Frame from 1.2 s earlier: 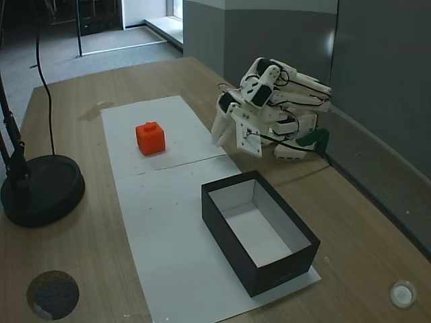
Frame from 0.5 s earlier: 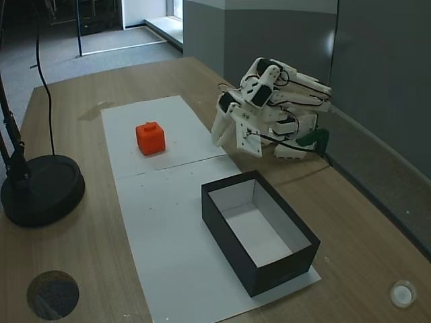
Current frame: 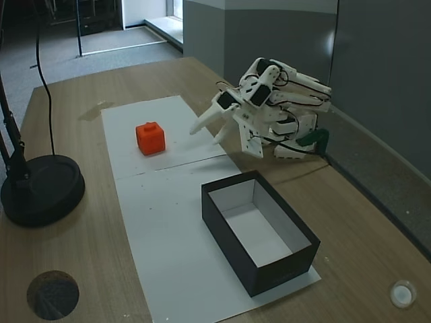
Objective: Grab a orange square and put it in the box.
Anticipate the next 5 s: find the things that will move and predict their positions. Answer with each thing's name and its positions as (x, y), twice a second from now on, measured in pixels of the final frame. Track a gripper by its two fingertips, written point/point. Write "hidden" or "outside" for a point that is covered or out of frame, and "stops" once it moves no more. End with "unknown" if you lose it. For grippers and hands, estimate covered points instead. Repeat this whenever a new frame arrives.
orange cube: (150, 139) (150, 139) (150, 139) (149, 139) (151, 140) (156, 121) (216, 133) (289, 155) (267, 202) (261, 233) (255, 230)
white robot gripper: (191, 133)/(213, 143) (168, 130)/(194, 138) (146, 126)/(175, 132) (131, 128)/(162, 134) (134, 135)/(162, 139) (137, 118)/(168, 120) (204, 134)/(222, 130) (286, 159)/(288, 148) (264, 193)/(269, 181) (264, 199)/(266, 191) (246, 150)/(248, 148)

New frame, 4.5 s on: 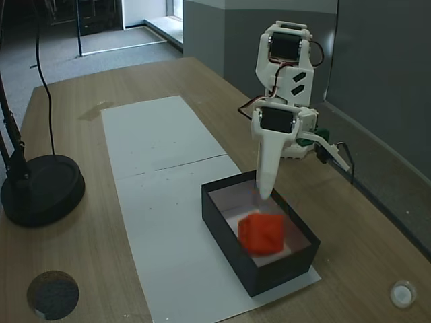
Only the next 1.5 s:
orange cube: (261, 233) (255, 230) (249, 226) (244, 223)
white robot gripper: (264, 199)/(266, 191) (246, 150)/(248, 148) (229, 102)/(230, 104) (215, 64)/(215, 69)

